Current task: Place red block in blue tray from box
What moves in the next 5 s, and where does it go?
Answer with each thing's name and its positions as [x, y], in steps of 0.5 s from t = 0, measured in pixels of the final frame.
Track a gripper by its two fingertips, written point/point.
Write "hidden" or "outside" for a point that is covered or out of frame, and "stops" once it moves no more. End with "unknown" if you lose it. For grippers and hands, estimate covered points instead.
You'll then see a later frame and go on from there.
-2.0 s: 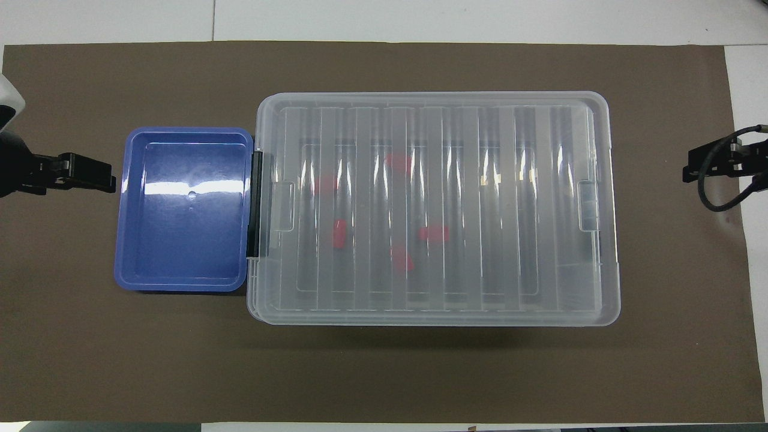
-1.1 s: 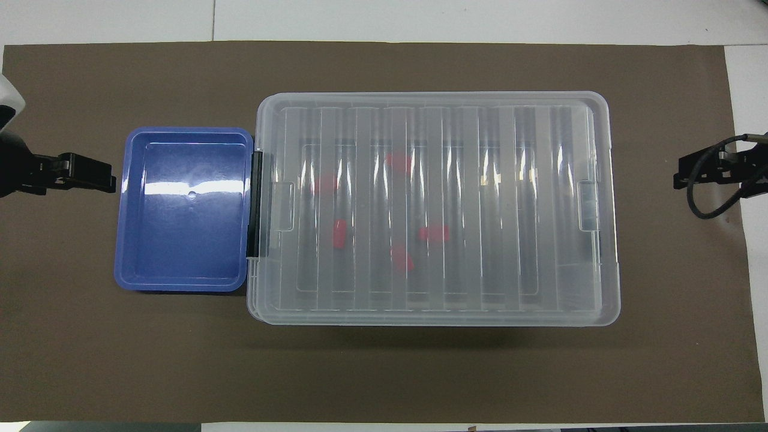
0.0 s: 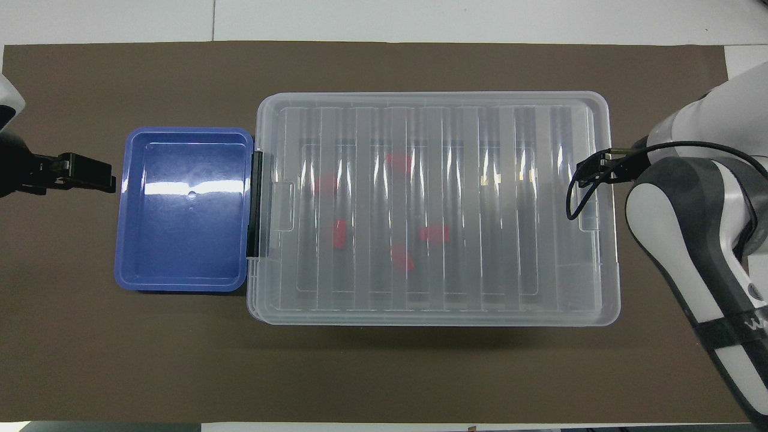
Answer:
clear plastic lid: [434, 208] [436, 208] [456, 208] [485, 209] [513, 210] [536, 211] [551, 212] [559, 212] stops
robot's left gripper: [105, 182]/[39, 185] [105, 182]/[39, 185] [105, 182]/[39, 185] [105, 182]/[39, 185] [107, 182]/[41, 185] [128, 183]/[62, 183] [237, 182]/[176, 183] [330, 212]/[280, 215] [348, 228]/[303, 230] [355, 229]/[318, 230] [349, 235]/[333, 236]
robot's right gripper: [635, 185]/[584, 181] [638, 191]/[587, 187] [667, 191]/[616, 188] [702, 192]/[651, 191] [732, 195]/[681, 197] [754, 197]/[703, 201] outside/[719, 204] outside/[729, 207] outside/[724, 201] [754, 176]/[695, 178] [758, 182]/[696, 181]

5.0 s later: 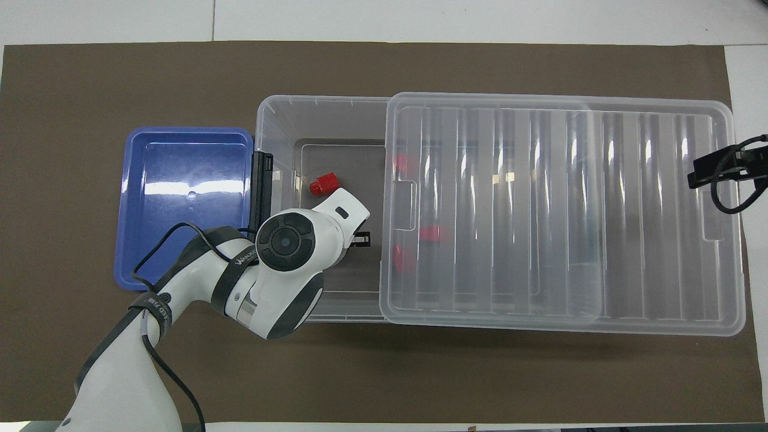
clear plastic lid: [560, 212] [560, 212] [560, 212] [560, 212] [560, 212] [560, 212] [543, 210] [507, 208] [476, 208] [453, 209] [445, 209]
red block: hidden hidden [244, 206] [159, 197] [177, 203] [180, 210] stops
robot's left gripper: [348, 236]/[333, 236] [328, 232]/[311, 234] [257, 211]/[238, 214] [158, 198]/[140, 200] [180, 204]/[164, 205] [188, 204]/[156, 205] [161, 168]/[110, 171] [107, 155]/[45, 159] [88, 178]/[19, 183] [91, 183]/[24, 188] [92, 186]/[24, 191]
robot's right gripper: [757, 181]/[696, 181] [744, 178]/[681, 179] [747, 177]/[694, 180] outside [760, 200]/[759, 200] [743, 205]/[743, 205] [718, 201]/[718, 201] [682, 194]/[681, 194] [648, 193]/[647, 193] [628, 194]/[628, 194] [617, 195]/[617, 195]

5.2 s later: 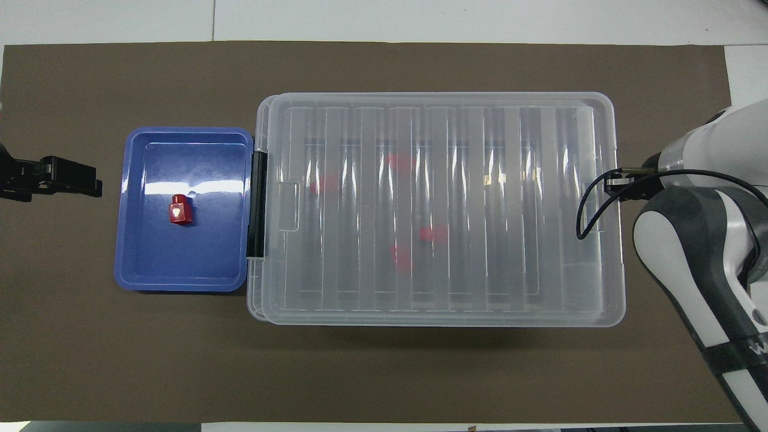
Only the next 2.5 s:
robot's right gripper: [617, 195]/[617, 195] [616, 195]/[616, 195] [612, 195]/[611, 195] [652, 194]/[651, 194] [723, 211]/[693, 206] [744, 202]/[679, 194]

